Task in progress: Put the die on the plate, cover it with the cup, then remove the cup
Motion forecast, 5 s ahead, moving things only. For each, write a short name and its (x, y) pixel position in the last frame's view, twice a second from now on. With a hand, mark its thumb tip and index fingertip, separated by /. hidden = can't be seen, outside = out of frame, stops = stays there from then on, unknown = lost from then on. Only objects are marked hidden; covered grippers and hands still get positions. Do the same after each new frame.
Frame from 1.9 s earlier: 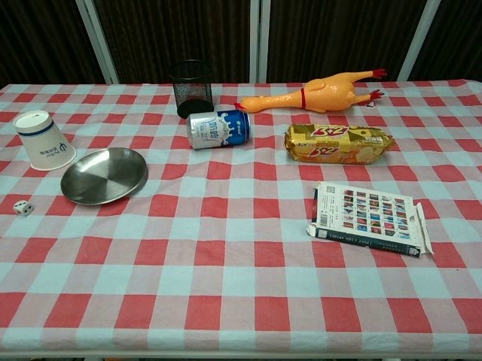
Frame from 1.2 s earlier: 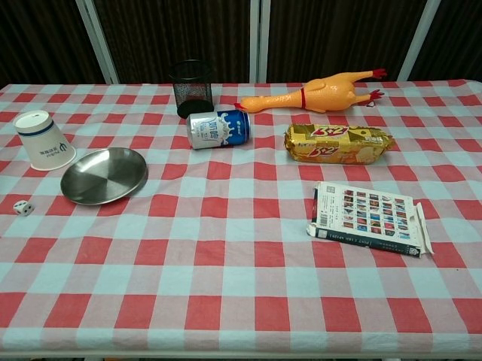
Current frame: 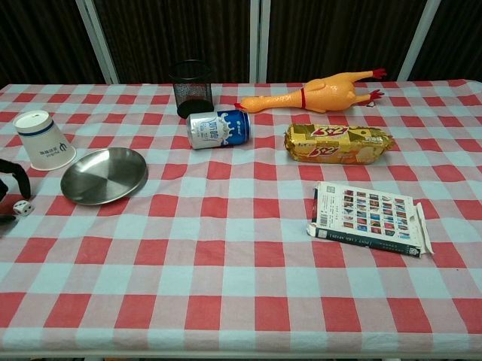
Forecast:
white die: (23, 208) (30, 205) (74, 174) (94, 178) (96, 181) (96, 181) (96, 181) (96, 181) (96, 181) hidden hidden
white paper cup: (44, 141) (44, 141) (44, 141) (44, 141) (44, 141) (44, 141) (44, 141) (43, 132) (81, 140) (99, 159) (89, 150)
black and silver robot hand: (14, 218)/(27, 197) (26, 211)/(32, 196) (72, 179)/(75, 165) (62, 162)/(74, 127) outside (44, 146)/(36, 112) (44, 143)/(37, 113) (42, 131)/(32, 105) (75, 141)/(77, 107) (95, 162)/(99, 128) (87, 152)/(84, 120)

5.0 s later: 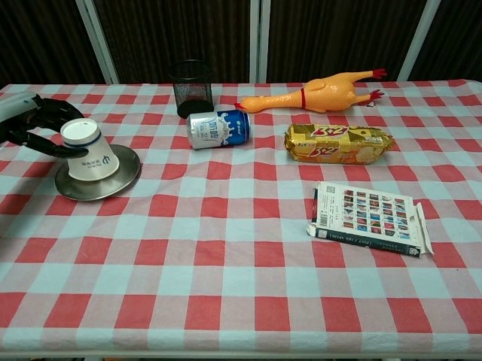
white paper cup: (89, 150) (86, 149) (90, 157) (92, 162) (92, 164) (89, 160) (85, 159) (88, 161) (81, 155) (71, 150) (67, 149)
round metal plate: (98, 172) (99, 173) (95, 171) (97, 176) (93, 174) (87, 171) (87, 171) (87, 170) (84, 169) stops
black and silver robot hand: (87, 152)/(84, 120) (84, 150)/(80, 119) (88, 159)/(85, 126) (90, 165)/(88, 132) (90, 166)/(89, 133) (87, 162)/(84, 129) (82, 161)/(80, 128) (85, 163)/(83, 130) (79, 157)/(75, 124) (70, 151)/(65, 119) (65, 151)/(60, 119)

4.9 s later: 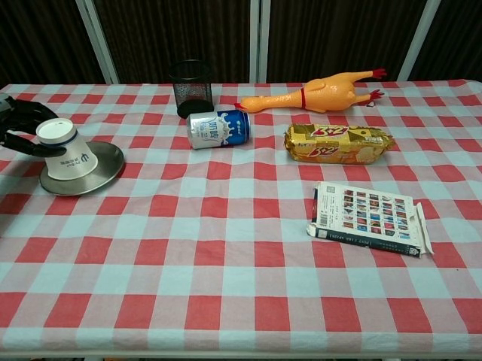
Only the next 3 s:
white paper cup: (66, 150) (69, 149) (78, 156) (82, 161) (71, 145) (50, 133) (46, 132)
round metal plate: (82, 168) (82, 170) (86, 172) (89, 176) stops
black and silver robot hand: (65, 151)/(59, 120) (67, 149)/(61, 118) (75, 158)/(72, 126) (78, 164)/(77, 130) (68, 147)/(64, 113) (50, 135)/(40, 105) outside

